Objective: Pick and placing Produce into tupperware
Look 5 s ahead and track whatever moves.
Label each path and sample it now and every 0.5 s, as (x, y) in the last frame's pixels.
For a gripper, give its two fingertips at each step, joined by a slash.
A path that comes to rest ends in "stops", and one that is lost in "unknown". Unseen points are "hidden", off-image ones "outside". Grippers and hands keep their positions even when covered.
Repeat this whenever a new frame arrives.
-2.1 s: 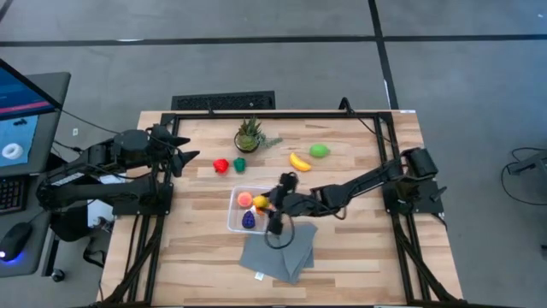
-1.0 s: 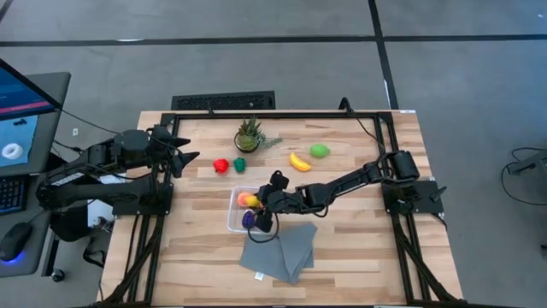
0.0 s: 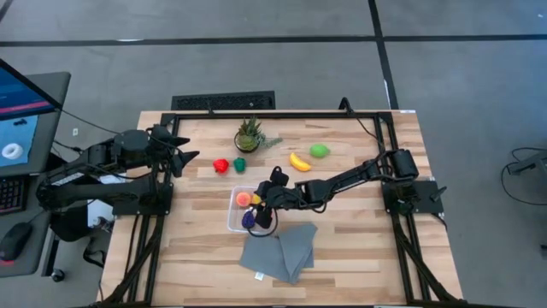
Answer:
robot's left gripper: (191, 140)/(199, 152) (191, 140)/(199, 152) (193, 140)/(201, 152) (195, 140)/(203, 152) (195, 140)/(203, 152) (194, 141)/(203, 151) (199, 142)/(209, 151) (209, 148)/(218, 157) (200, 156)/(209, 166) stops
robot's right gripper: (250, 204)/(255, 192) (253, 204)/(258, 191) (271, 187)/(277, 175) (293, 173)/(301, 162) (315, 163)/(323, 152) (321, 153)/(326, 141) (326, 147)/(329, 135) (323, 154)/(324, 143) (319, 155)/(320, 144) stops

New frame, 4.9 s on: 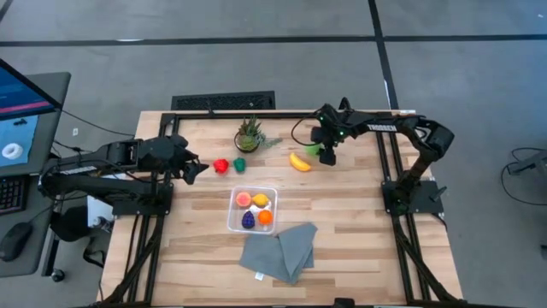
robot's right gripper: (319, 157)/(319, 146) (319, 157)/(320, 143) (316, 153)/(318, 140) (311, 154)/(314, 141) (308, 151)/(311, 138) (303, 151)/(306, 138) (306, 155)/(308, 141) (305, 156)/(307, 143) (302, 159)/(304, 146) (305, 155)/(307, 144) (305, 155)/(307, 145)

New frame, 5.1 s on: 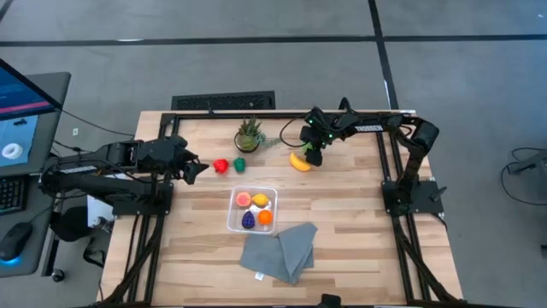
green mango: (309, 148) (310, 147) (314, 144) (318, 139) (317, 142) (312, 159) (305, 162) (298, 166) (288, 173) (274, 186) (265, 197)
robot's right gripper: (305, 155)/(307, 145) (307, 155)/(310, 145) (310, 153)/(313, 142) (311, 149)/(314, 138) (310, 151)/(314, 139) (305, 168)/(308, 156) (295, 173)/(298, 161) (291, 173)/(293, 161) (281, 177)/(284, 164) (267, 194)/(270, 181) (257, 204)/(260, 191)

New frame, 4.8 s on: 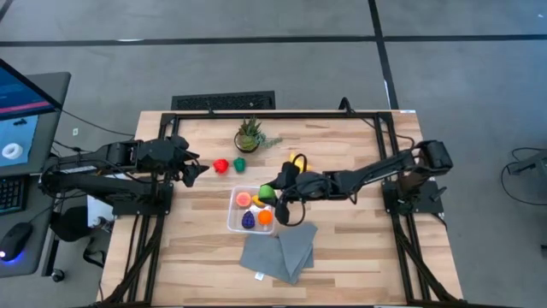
green mango: (267, 193) (262, 202) (261, 197) (259, 198) (251, 204) (252, 205) (252, 205) (253, 206) (253, 207) (252, 211) (251, 214)
robot's right gripper: (259, 199)/(262, 186) (255, 207)/(258, 196) (253, 202)/(257, 191) (252, 205)/(255, 193) (245, 212)/(248, 201) (246, 213)/(249, 201) (246, 213)/(249, 201) (247, 214)/(250, 203) (248, 215)/(251, 203) (246, 213)/(249, 199) (245, 210)/(248, 195)

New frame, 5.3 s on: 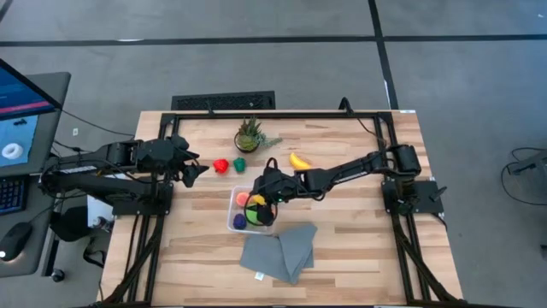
robot's right gripper: (248, 208)/(251, 193) (250, 203)/(253, 187) (253, 196)/(256, 180) (279, 179)/(285, 164) (302, 168)/(311, 157) (314, 162)/(324, 155) (309, 161)/(318, 152) (299, 154)/(309, 144) (296, 158)/(305, 148) (294, 156)/(305, 148) (295, 166)/(306, 157)

